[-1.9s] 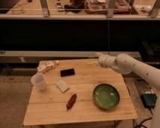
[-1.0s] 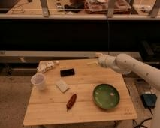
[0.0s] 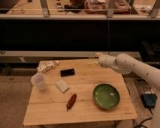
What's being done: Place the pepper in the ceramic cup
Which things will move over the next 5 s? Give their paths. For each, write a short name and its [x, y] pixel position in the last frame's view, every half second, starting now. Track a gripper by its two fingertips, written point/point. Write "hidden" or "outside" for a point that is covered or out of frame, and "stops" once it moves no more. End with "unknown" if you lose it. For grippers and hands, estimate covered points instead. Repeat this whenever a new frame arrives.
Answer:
robot's right gripper: [87, 63]/[95, 53] [86, 62]/[92, 51] [87, 62]/[87, 48] [89, 64]/[83, 49] [90, 69]/[81, 55] [88, 73]/[77, 61] [83, 80]/[69, 71] [78, 87]/[65, 79] [79, 90]/[66, 82] [79, 92]/[66, 85] [79, 99]/[65, 92]

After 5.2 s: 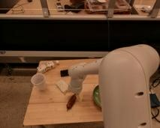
dark red pepper: [72, 102] [72, 102] [72, 102] [69, 97] [66, 91] [60, 81] [53, 70] [46, 67] [42, 68] [41, 72] [39, 75]
robot's right gripper: [78, 101]/[64, 94] [77, 103]/[63, 97] [75, 102]/[68, 98] [72, 99]/[70, 98] [69, 92]/[68, 91] [62, 79]/[61, 78] [56, 69]/[55, 68] [49, 66]/[48, 65] [45, 65]/[45, 64] [44, 71]/[44, 69] [42, 73]/[41, 72]

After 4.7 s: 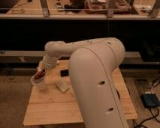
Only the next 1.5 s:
dark red pepper: [40, 74] [38, 75] stops
robot's right gripper: [43, 72]/[42, 71] [42, 73]/[41, 72] [40, 74]/[38, 72] [43, 77]/[36, 69]

